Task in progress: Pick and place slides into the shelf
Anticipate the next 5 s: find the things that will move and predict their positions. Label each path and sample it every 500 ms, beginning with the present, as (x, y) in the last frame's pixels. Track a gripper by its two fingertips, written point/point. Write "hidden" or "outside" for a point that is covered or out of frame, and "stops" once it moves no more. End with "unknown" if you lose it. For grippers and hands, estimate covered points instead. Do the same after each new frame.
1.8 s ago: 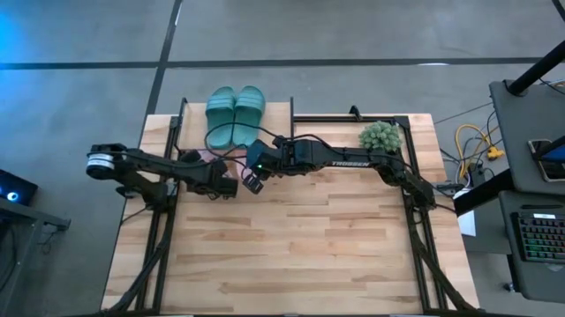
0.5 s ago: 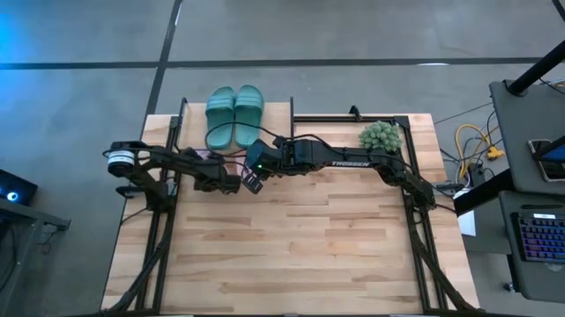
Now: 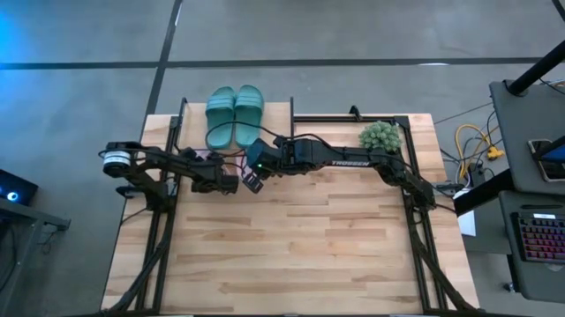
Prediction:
pink slide sandal: (215, 164) (218, 168) (222, 172) (225, 173) (229, 174) (230, 173) (231, 173) (230, 170) (228, 163) (228, 158) (229, 158)
robot's left gripper: (200, 159)/(201, 160) (209, 153)/(209, 153) (219, 157)/(219, 157) (219, 160)/(222, 164) (224, 162)/(228, 168) (233, 196)/(236, 200) (240, 210)/(240, 210) (231, 201)/(231, 201) (222, 190)/(222, 190) (221, 184)/(221, 184) (224, 182)/(224, 182)
robot's right gripper: (255, 165)/(257, 163) (256, 166)/(258, 164) (257, 167)/(259, 164) (256, 170)/(258, 167) (256, 171)/(258, 169) (257, 172)/(259, 169) (260, 173)/(262, 171) (261, 174)/(262, 171) (259, 173)/(261, 171) (260, 173)/(261, 171) (255, 193)/(257, 190)

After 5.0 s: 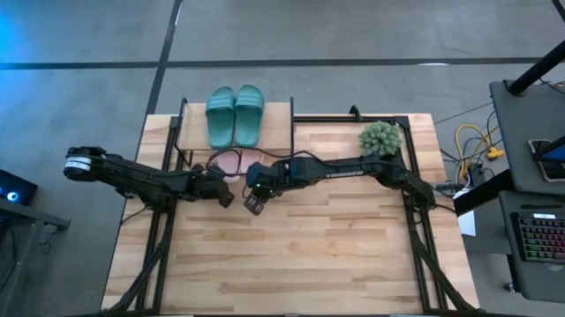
robot's left gripper: (224, 182)/(224, 182) (221, 179)/(221, 179) (219, 176)/(219, 176) (218, 177)/(218, 177) (214, 177)/(214, 177) (214, 176)/(214, 176) (214, 176)/(214, 176) (226, 188)/(226, 188) (229, 192)/(229, 192) (228, 182)/(228, 182) (231, 178)/(231, 178)
robot's right gripper: (255, 193)/(257, 190) (253, 188)/(255, 187) (254, 174)/(254, 174) (255, 170)/(255, 170) (251, 172)/(251, 172) (252, 174)/(252, 174) (255, 172)/(255, 172) (249, 170)/(249, 170) (271, 153)/(271, 153) stops

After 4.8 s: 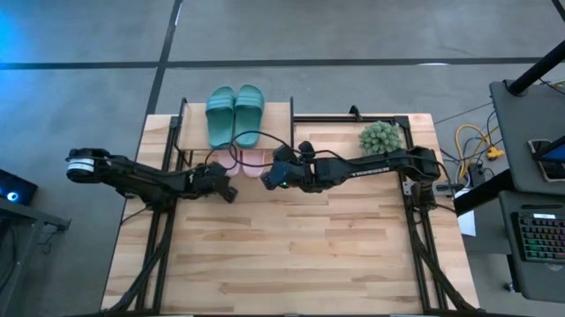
robot's left gripper: (230, 178)/(230, 179) (231, 181)/(231, 181) (230, 181)/(230, 181) (208, 173)/(208, 173) (203, 194)/(203, 195) (206, 190)/(206, 190) (210, 188)/(210, 188) (218, 192)/(218, 192) (221, 194)/(221, 194) (219, 198)/(218, 198) (222, 194)/(222, 194)
robot's right gripper: (275, 155)/(275, 155) (274, 157)/(274, 157) (272, 171)/(272, 171) (337, 159)/(337, 159) (334, 188)/(334, 188) (353, 183)/(353, 183) (354, 185)/(354, 185) (354, 181)/(354, 181) (356, 175)/(356, 175) (353, 195)/(353, 195) (349, 188)/(349, 188)

